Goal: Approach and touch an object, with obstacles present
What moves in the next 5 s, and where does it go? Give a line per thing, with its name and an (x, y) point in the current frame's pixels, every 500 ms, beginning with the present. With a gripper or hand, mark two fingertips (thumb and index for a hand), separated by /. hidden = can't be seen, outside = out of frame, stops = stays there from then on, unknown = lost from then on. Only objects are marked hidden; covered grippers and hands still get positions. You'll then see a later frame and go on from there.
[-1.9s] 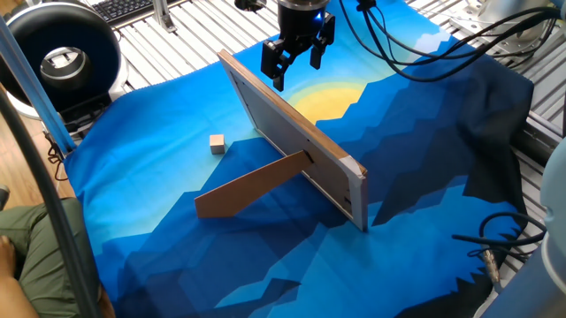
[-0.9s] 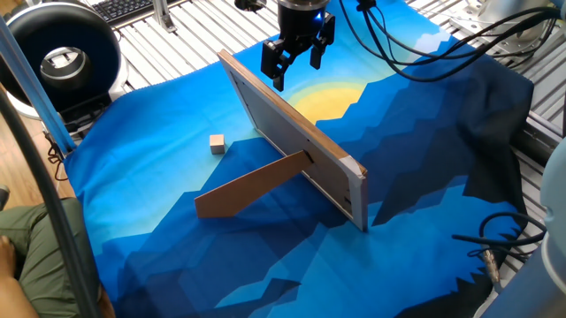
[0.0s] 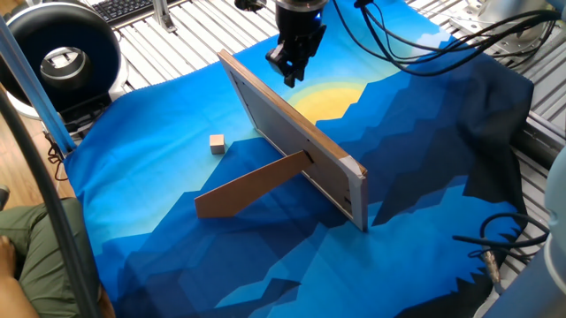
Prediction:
gripper: (289, 82)/(289, 82) (288, 83)/(288, 83) (289, 85)/(289, 85) (292, 85)/(292, 85) (283, 75)/(283, 74) (293, 79)/(293, 79) (300, 85)/(300, 84) (302, 86)/(302, 85) (299, 83)/(299, 82) (285, 78)/(285, 78) (297, 63)/(297, 63)

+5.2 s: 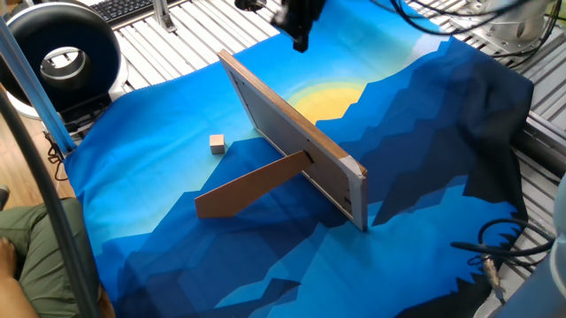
wooden picture frame with stand: (295, 147) (295, 147) (295, 147) (295, 147) (295, 147) (295, 147) (294, 149) (293, 152) (297, 160) (318, 182) (339, 200)
hand on the right: (3, 242)/(9, 238) (3, 242)/(9, 238) (3, 242)/(9, 239) (3, 241)/(11, 237) (4, 236)/(18, 232) (5, 231)/(25, 227) (126, 226)/(146, 222) (277, 218)/(298, 216) (339, 226)/(362, 226) (355, 256)/(380, 262) (370, 281)/(395, 292)
gripper: (296, 49)/(296, 49) (272, 51)/(273, 51) (232, 78)/(232, 78) (205, 104)/(205, 104) (202, 116)/(202, 116) (208, 128)/(208, 128) (200, 136)/(201, 136) (187, 147)/(188, 146) stops

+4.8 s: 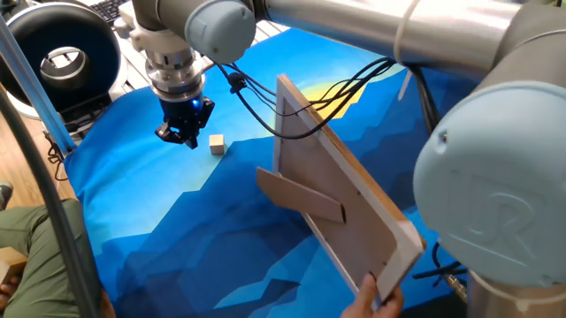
small wooden cube: (217, 144) (217, 144) (219, 143) (222, 143) (230, 140) stops
wooden picture frame with stand: (335, 196) (343, 204) (345, 204) (347, 204) (350, 203) (349, 202) (345, 204) (343, 205) (341, 206) (339, 206) (333, 206)
large wooden cube: (6, 265) (6, 265) (6, 265) (6, 265) (6, 265) (6, 265) (6, 265) (6, 265) (6, 265) (6, 264) (9, 250)
hand on the left: (2, 284)/(18, 278) (2, 284)/(18, 278) (2, 284)/(18, 278) (2, 284)/(18, 278) (2, 284)/(18, 278) (2, 284)/(18, 278) (2, 284)/(18, 278) (2, 284)/(18, 278) (2, 284)/(18, 278) (2, 283)/(18, 277) (7, 275)/(31, 259)
hand on the right: (369, 276)/(394, 286) (371, 286)/(396, 298) (371, 286)/(396, 298) (371, 286)/(396, 298) (372, 285)/(397, 298) (371, 285)/(396, 298) (369, 286)/(395, 298) (368, 286)/(394, 299) (367, 286)/(394, 299) (366, 287)/(392, 299) (362, 286)/(388, 297)
gripper: (188, 146)/(188, 146) (190, 147)/(190, 147) (195, 148)/(195, 148) (205, 147)/(206, 147) (215, 144)/(215, 143) (221, 134)/(221, 133) (232, 115)/(233, 114) (243, 104)/(243, 104) (225, 95)/(225, 95) (233, 87)/(233, 86) (267, 62)/(267, 62)

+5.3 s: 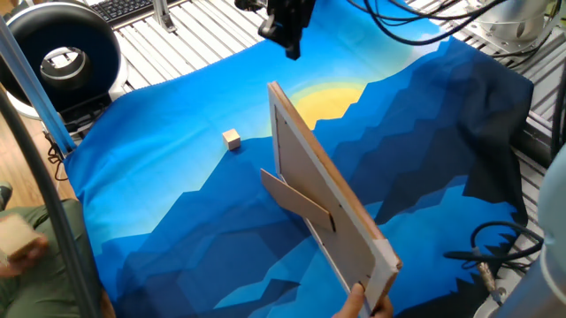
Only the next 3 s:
wooden picture frame with stand: (326, 206) (320, 203) (316, 201) stops
large wooden cube: (13, 238) (26, 245) (92, 228) (153, 215) (151, 223) stops
hand on the left: (12, 268)/(43, 241) (28, 275)/(53, 252) (88, 236)/(116, 226) (144, 211)/(175, 202) (140, 222)/(171, 205) (128, 215)/(165, 197) (127, 209)/(167, 193)
hand on the right: (358, 284)/(385, 296) (355, 281)/(381, 291) (352, 278)/(379, 287) (352, 276)/(379, 285) stops
gripper: (289, 57)/(290, 57) (287, 64)/(287, 64) (290, 48)/(291, 48) (324, 22)/(325, 21) (336, 29)/(336, 29) (328, 38)/(329, 37) (323, 42)/(324, 42)

